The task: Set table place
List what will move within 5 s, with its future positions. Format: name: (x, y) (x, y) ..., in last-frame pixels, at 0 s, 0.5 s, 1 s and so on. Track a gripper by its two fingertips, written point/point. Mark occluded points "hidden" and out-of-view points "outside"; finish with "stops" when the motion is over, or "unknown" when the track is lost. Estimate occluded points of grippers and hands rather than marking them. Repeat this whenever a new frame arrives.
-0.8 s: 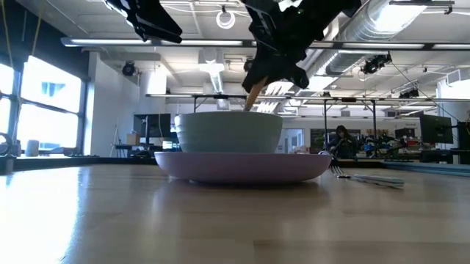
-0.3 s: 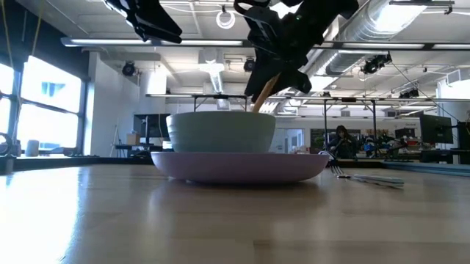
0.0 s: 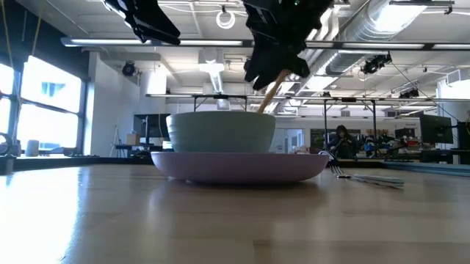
pale green bowl: (221, 139) (220, 139) (220, 139) (226, 139) (226, 139) (228, 139) (239, 140) (246, 140) stops
wooden-handled spoon: (256, 117) (259, 125) (259, 125) (265, 125) (265, 125) (268, 125) (278, 124) (284, 123) stops
robot's left gripper: (180, 43)/(180, 36) (180, 43)/(180, 36) (176, 48)/(176, 42) (176, 48)/(176, 42) (176, 48)/(176, 42) (176, 49)/(176, 42) (176, 49)/(175, 43) (171, 53)/(169, 47) (178, 42)/(178, 41) (144, 58)/(144, 58) (132, 69)/(132, 69)
robot's right gripper: (248, 81)/(255, 89) (245, 83)/(246, 84) (240, 126)/(240, 126) (256, 113)/(256, 113) (251, 109)/(251, 109) (263, 127)/(263, 127) (284, 131)/(284, 131) (252, 56)/(252, 56) outside (387, 12)/(387, 12) (378, 57)/(378, 57)

